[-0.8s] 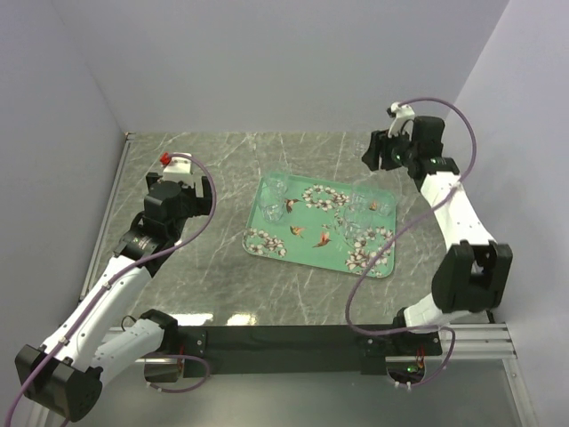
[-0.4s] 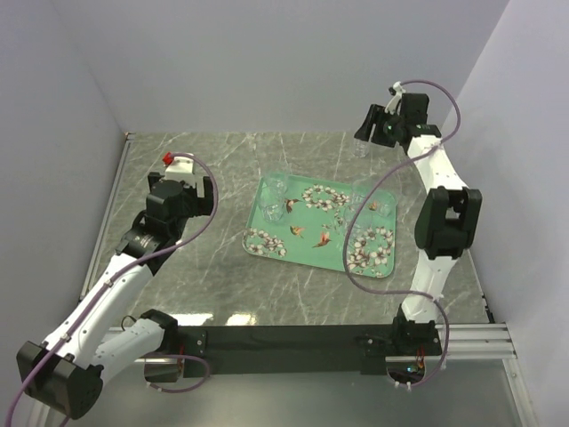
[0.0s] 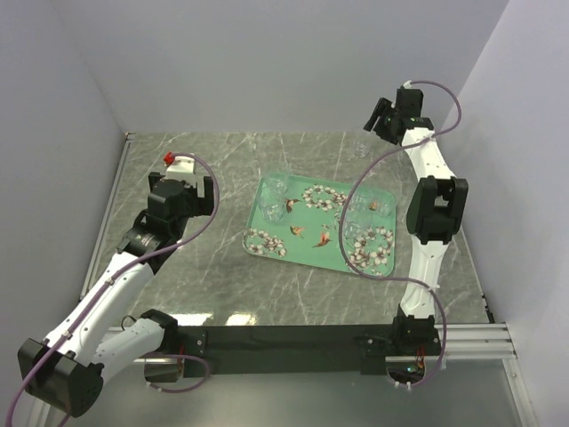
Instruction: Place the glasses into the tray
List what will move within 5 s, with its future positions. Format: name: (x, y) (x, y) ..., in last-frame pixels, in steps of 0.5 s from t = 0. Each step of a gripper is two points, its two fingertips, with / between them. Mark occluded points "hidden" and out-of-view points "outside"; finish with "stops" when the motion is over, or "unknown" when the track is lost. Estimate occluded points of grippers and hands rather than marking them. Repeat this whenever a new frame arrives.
clear drinking glass: (362, 145) (362, 145) (363, 144) (363, 145) (362, 146) (367, 144) (365, 140) (357, 168) (363, 197) (374, 221) (382, 229)
robot's right gripper: (365, 128)/(381, 136) (367, 138)/(379, 145) (374, 139)/(377, 141) (375, 141)/(379, 143) (376, 144)/(377, 145) (379, 151)/(379, 151) (380, 139)/(380, 139) (372, 161)/(372, 161) (374, 198)/(374, 198) (390, 218)/(390, 218) (398, 224)/(398, 224)

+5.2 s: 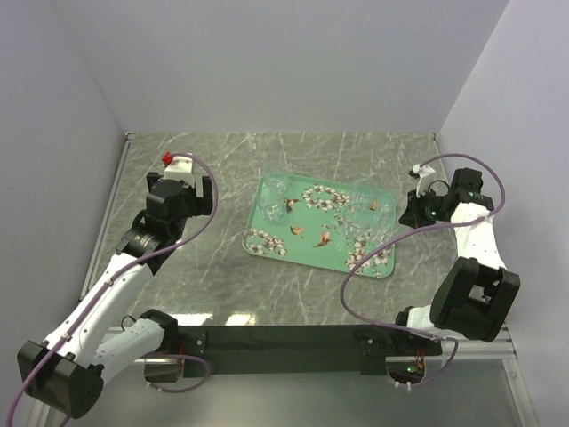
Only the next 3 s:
robot's left gripper: (173, 189)/(207, 191) (173, 189)/(207, 191) (173, 189)/(207, 191) (171, 188)/(206, 190) (161, 188)/(196, 185) (142, 194)/(174, 183) (143, 194)/(175, 183)
robot's right gripper: (401, 220)/(401, 220) (397, 222)/(397, 222) (389, 226)/(400, 221) (399, 208)/(429, 201) (422, 197)/(454, 206) (440, 194)/(473, 208) (444, 196)/(476, 211)

